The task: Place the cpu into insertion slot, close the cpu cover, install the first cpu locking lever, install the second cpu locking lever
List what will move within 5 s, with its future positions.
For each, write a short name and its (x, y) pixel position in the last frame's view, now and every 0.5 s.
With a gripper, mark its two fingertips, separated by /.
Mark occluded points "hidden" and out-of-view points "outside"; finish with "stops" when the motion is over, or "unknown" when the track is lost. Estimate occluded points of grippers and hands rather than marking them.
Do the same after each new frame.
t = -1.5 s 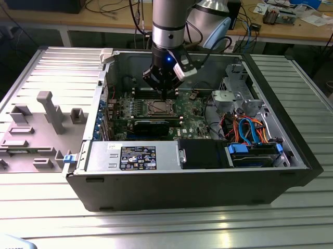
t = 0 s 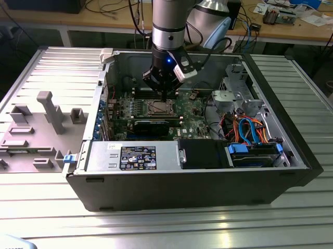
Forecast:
gripper: (164, 101)/(164, 101) (164, 102)/(164, 102) (164, 103)/(164, 103) (164, 104)/(164, 104) (164, 105)/(164, 105) (164, 107)/(164, 107) (164, 109)/(164, 109) (165, 111)/(164, 111) (165, 113)/(164, 113) stops

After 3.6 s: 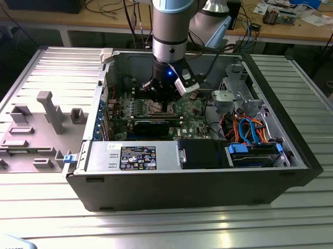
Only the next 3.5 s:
gripper: (165, 111)/(164, 111) (165, 114)/(165, 114) (164, 115)/(164, 115) (162, 113)/(162, 113) (159, 113)/(159, 113) (157, 114)/(157, 114) (153, 115)/(153, 115) (150, 116)/(149, 116)

